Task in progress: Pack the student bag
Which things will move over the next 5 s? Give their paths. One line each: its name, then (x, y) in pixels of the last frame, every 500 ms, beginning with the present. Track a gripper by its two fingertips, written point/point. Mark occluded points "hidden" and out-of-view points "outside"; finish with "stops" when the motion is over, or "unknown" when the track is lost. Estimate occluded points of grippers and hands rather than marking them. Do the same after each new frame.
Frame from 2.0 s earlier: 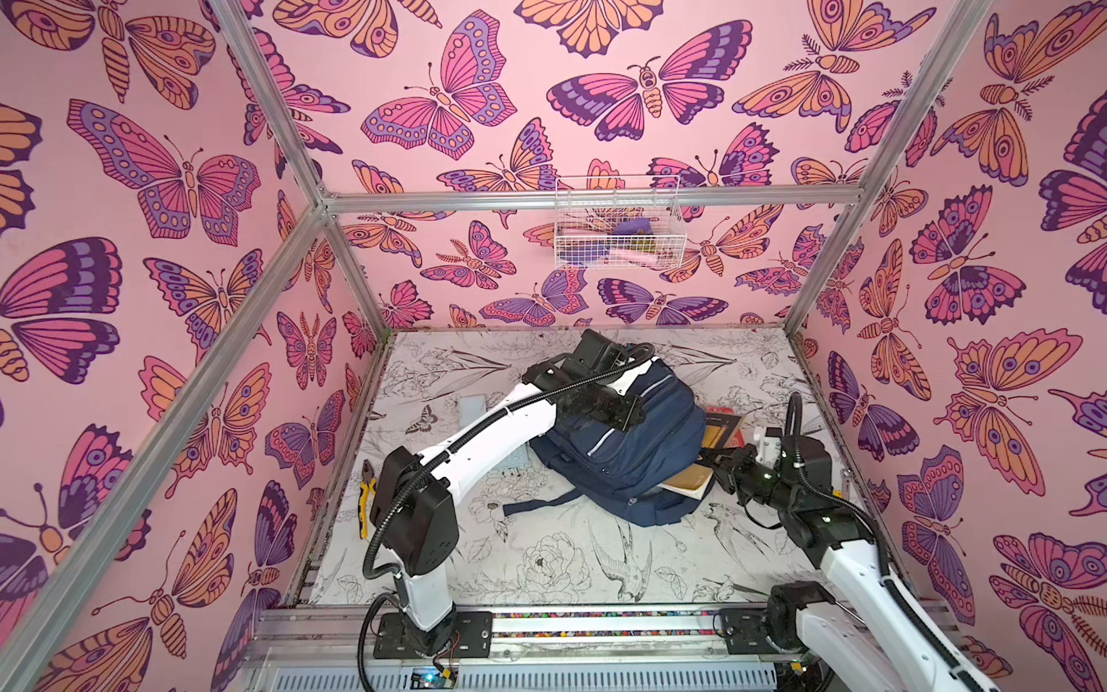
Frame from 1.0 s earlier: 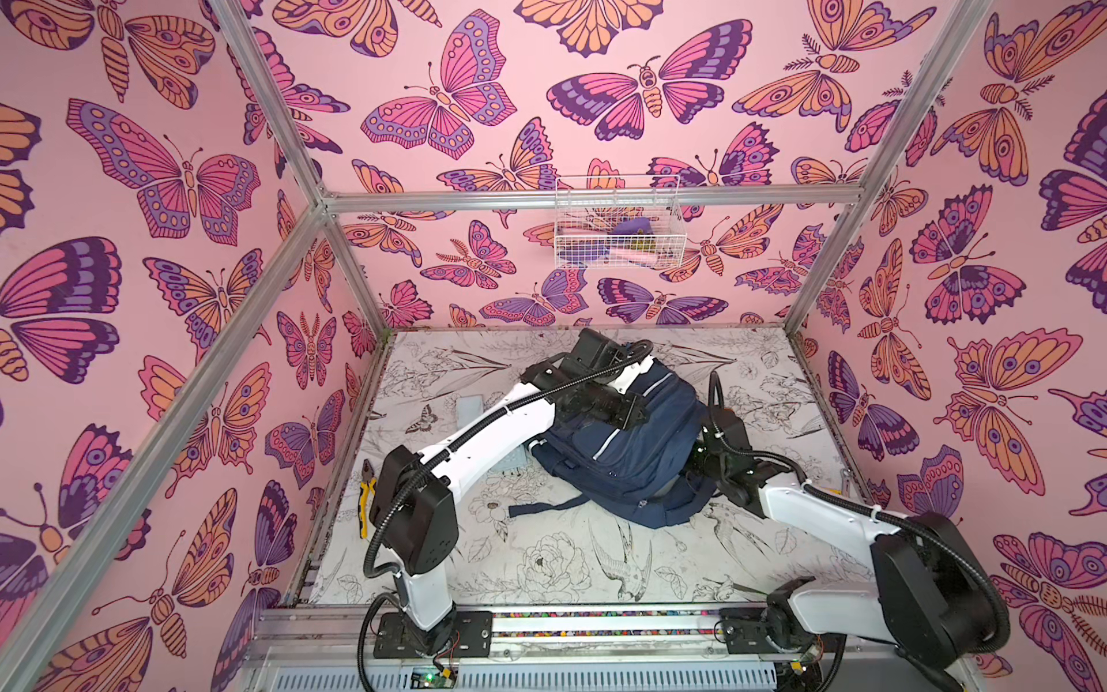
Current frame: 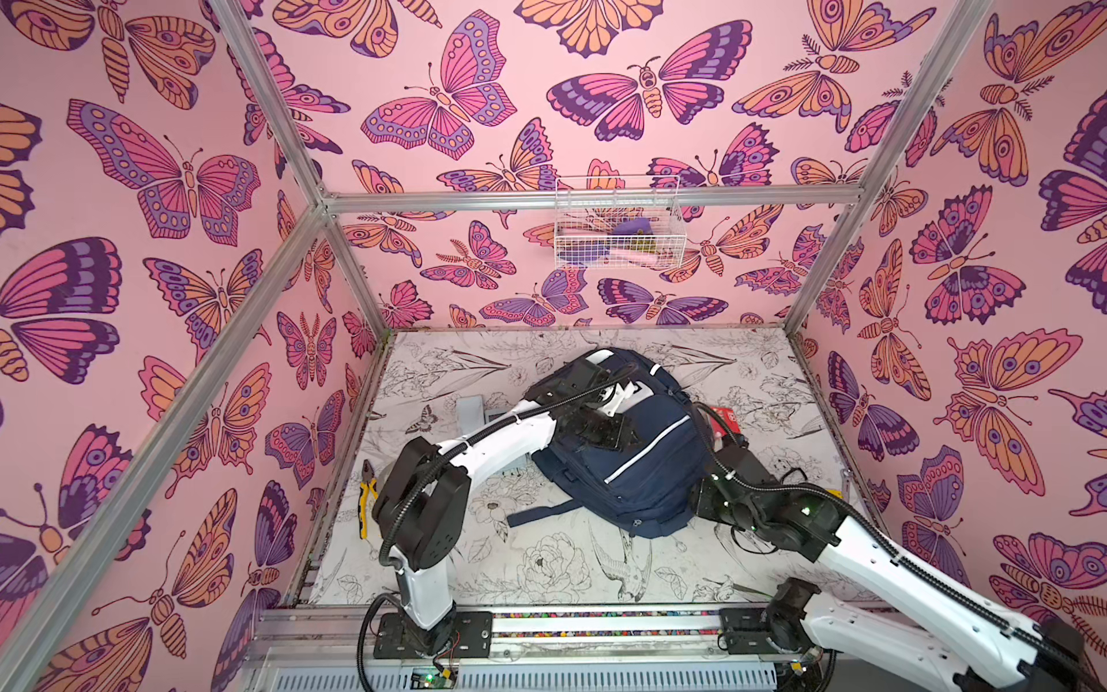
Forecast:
left gripper: (628, 450)/(635, 443) (583, 503)/(588, 495) (579, 507)/(585, 500) (579, 503)/(585, 497) (579, 502)/(585, 495) (579, 502)/(585, 495) (583, 482)/(586, 475) (554, 459)/(559, 448) (538, 464)/(545, 450) (551, 479)/(558, 469) (548, 477)/(555, 469)
right gripper: (697, 497)/(699, 510) (664, 509)/(668, 521) (611, 524)/(614, 535) (588, 526)/(592, 535) (573, 517)/(576, 526) (571, 512)/(574, 521) (606, 506)/(610, 514) (622, 498)/(626, 506) (594, 503)/(601, 509) stops

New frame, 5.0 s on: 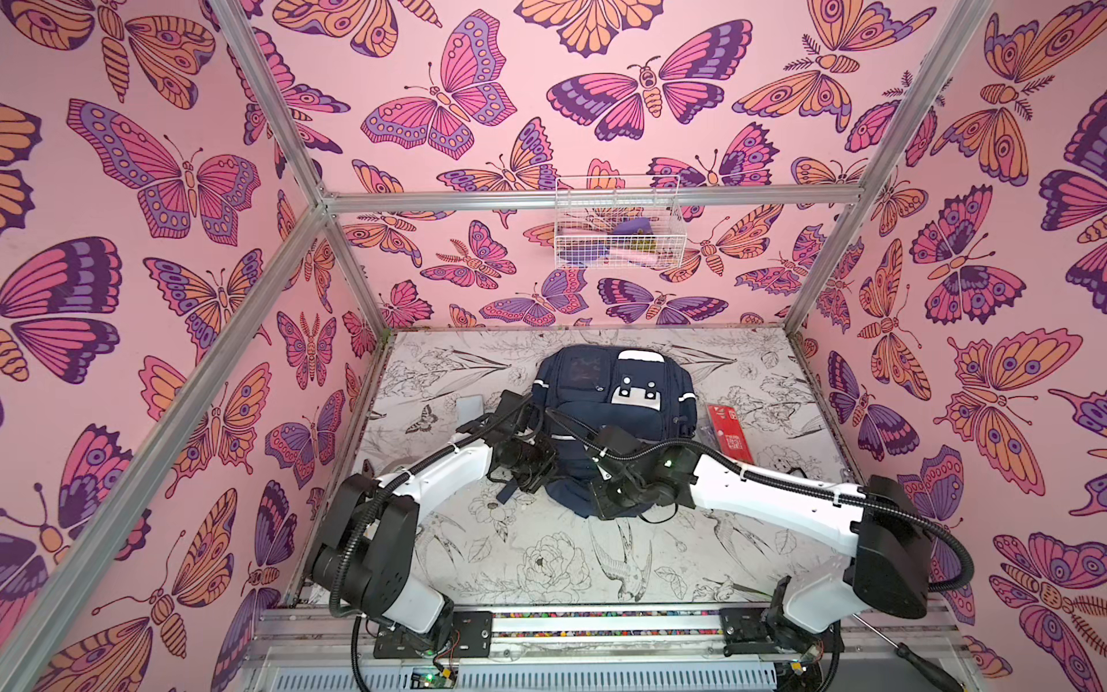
left gripper: (548, 477)/(555, 469) (547, 472)/(552, 465) (581, 457)/(586, 446) (610, 479)/(617, 469) (604, 490)/(612, 480) (601, 493)/(610, 484) (601, 491)/(608, 483) (598, 490)/(604, 483) (596, 491)/(603, 483) (598, 494)/(606, 486) (606, 488)/(614, 480)
right gripper: (592, 502)/(598, 509) (638, 488)/(643, 495) (657, 479)/(662, 486) (653, 477)/(658, 484) (651, 477)/(656, 484) (653, 477)/(658, 483) (657, 475)/(662, 482) (664, 467)/(669, 474) (675, 452)/(679, 459) (678, 447)/(681, 454) (679, 433)/(681, 441)

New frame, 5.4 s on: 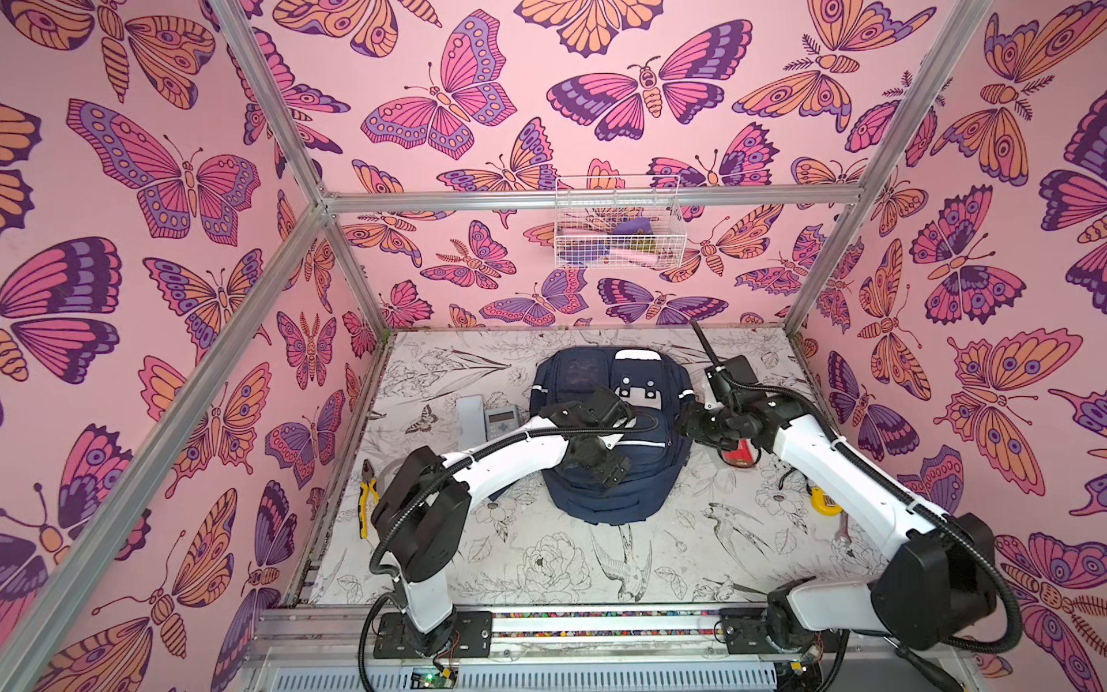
left gripper: (612, 483)/(621, 474) (611, 475)/(619, 466) (611, 474)/(619, 465) (609, 475)/(618, 467) (609, 465)/(617, 458) stops
right gripper: (680, 420)/(681, 429) (683, 405)/(686, 413) (682, 400)/(685, 408) (680, 396)/(684, 405) (684, 394)/(686, 405) (687, 411)/(688, 423) (674, 391)/(680, 398) (668, 397)/(676, 403) (662, 402)/(671, 407) (660, 409)/(669, 413) (659, 416)/(668, 420)

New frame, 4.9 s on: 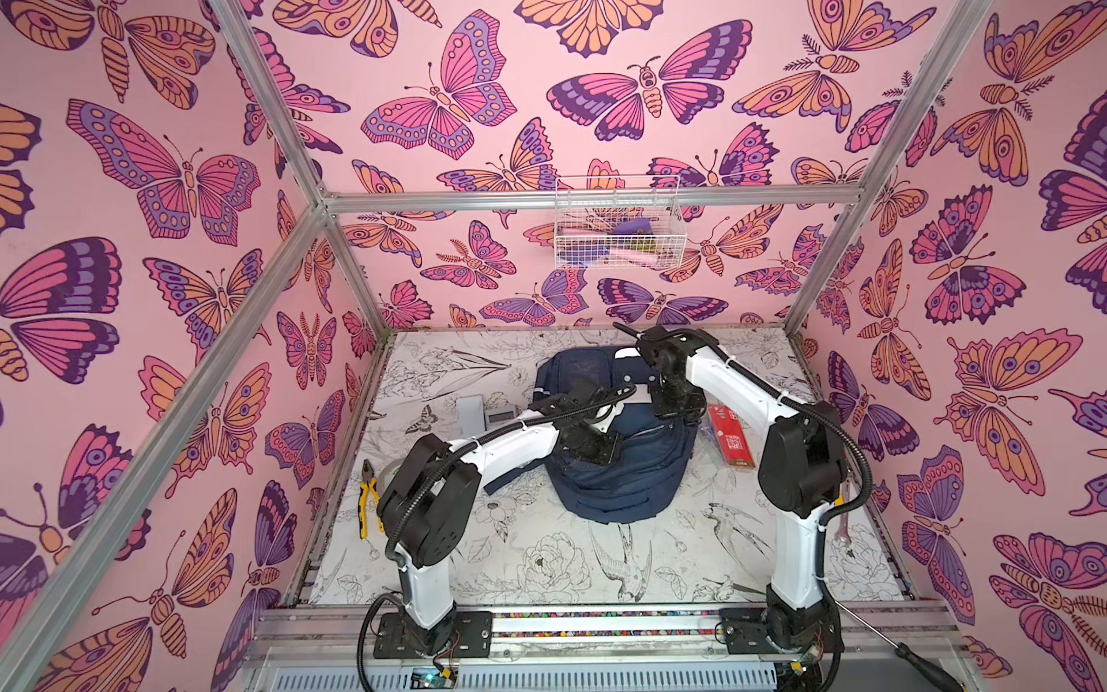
navy blue backpack: (616, 432) (621, 434) (623, 434) (623, 435) (624, 437) (628, 439) (630, 439) (635, 439) (643, 439) (647, 438) (631, 441)
left gripper: (609, 464)/(616, 457) (607, 466)/(614, 459) (604, 469)/(611, 462) (600, 457)/(605, 450) (603, 453)/(609, 446) (598, 465)/(604, 458) (598, 476)/(605, 469) (612, 457)/(619, 450) (620, 432)/(627, 425) (602, 439)/(609, 432) (593, 451)/(599, 439)
right gripper: (659, 415)/(668, 419) (664, 424)/(672, 427) (669, 432)/(678, 436) (669, 450)/(677, 455) (652, 477)/(659, 484) (663, 494)/(669, 501) (676, 498)/(681, 505) (666, 496)/(671, 503) (641, 492)/(647, 499) (617, 491)/(624, 498) (652, 465)/(659, 484)

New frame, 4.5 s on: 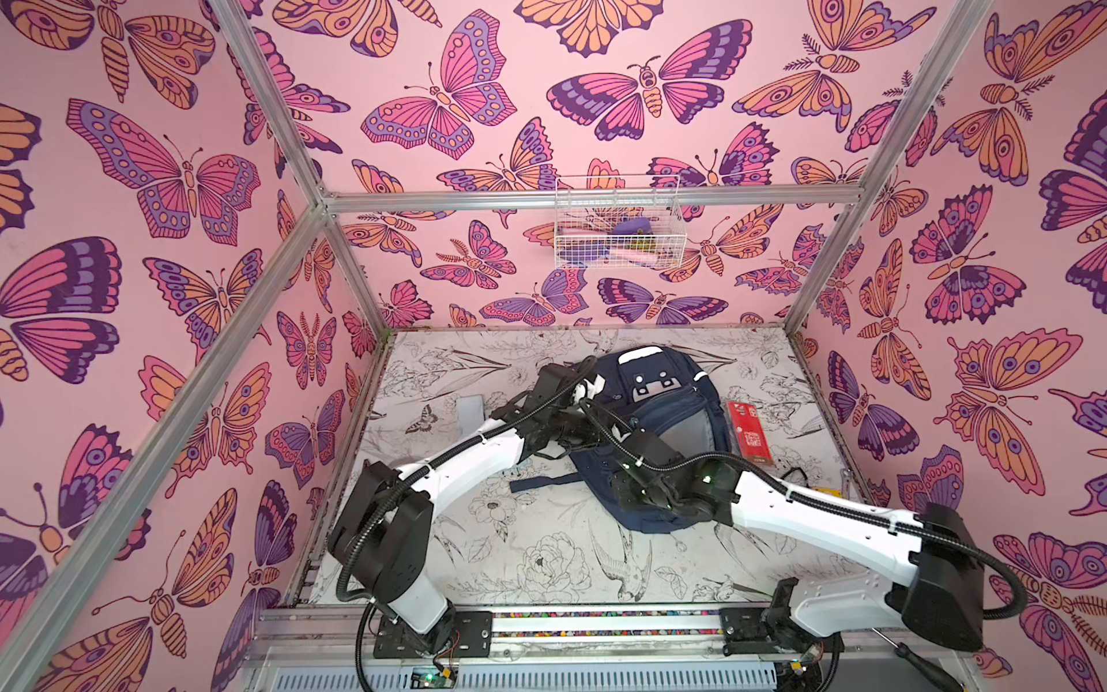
navy blue backpack: (647, 438) (631, 441) stops
light blue calculator: (505, 439) (505, 439) (505, 439) (505, 439) (505, 439) (505, 439) (505, 439) (518, 418) (535, 408) (545, 411) (555, 410)
left gripper: (602, 439)/(609, 432) (593, 451)/(599, 439) (555, 446)/(558, 428) (531, 443)/(534, 423) (524, 441)/(528, 423) (519, 439)/(523, 422) (518, 438)/(521, 422) (529, 415)/(529, 400) (547, 405)/(544, 391) (557, 408)/(553, 394) (567, 407)/(562, 392)
right gripper: (617, 491)/(624, 498) (652, 465)/(659, 484) (642, 453)/(649, 472) (640, 445)/(647, 465) (643, 443)/(650, 464) (646, 443)/(653, 464) (649, 444)/(656, 465) (612, 448)/(618, 466) (571, 436)/(575, 454) (557, 430)/(561, 442) (563, 432)/(567, 441)

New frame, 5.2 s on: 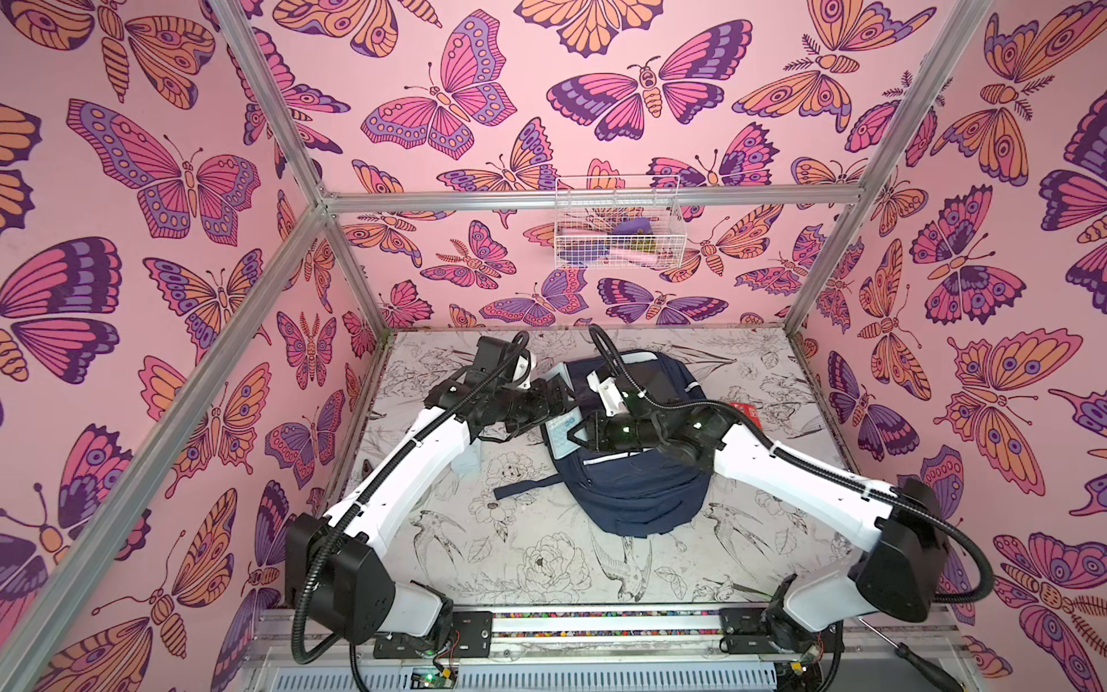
navy blue backpack: (628, 443) (628, 443) (628, 443) (624, 441) (615, 444) (599, 440) (592, 441) (591, 452) (589, 465) stops
light blue calculator: (559, 410) (706, 409) (761, 447) (727, 461) (669, 458) (613, 460) hidden hidden hidden hidden hidden
left gripper: (571, 407)/(566, 391) (621, 460)/(632, 443) (646, 488)/(663, 472) (646, 431)/(656, 420) (628, 417)/(635, 408) (603, 435)/(610, 426) (597, 449)/(604, 440) (593, 472)/(601, 463) (589, 486)/(601, 474) (554, 466)/(573, 450) (474, 417)/(496, 410)
right gripper: (567, 432)/(571, 441) (701, 434)/(702, 444) (755, 471)/(755, 481) (725, 482)/(726, 491) (671, 471)/(672, 479) (614, 456)/(616, 465) (633, 444)/(637, 459) (683, 438)/(687, 454) (671, 431)/(675, 447) stops

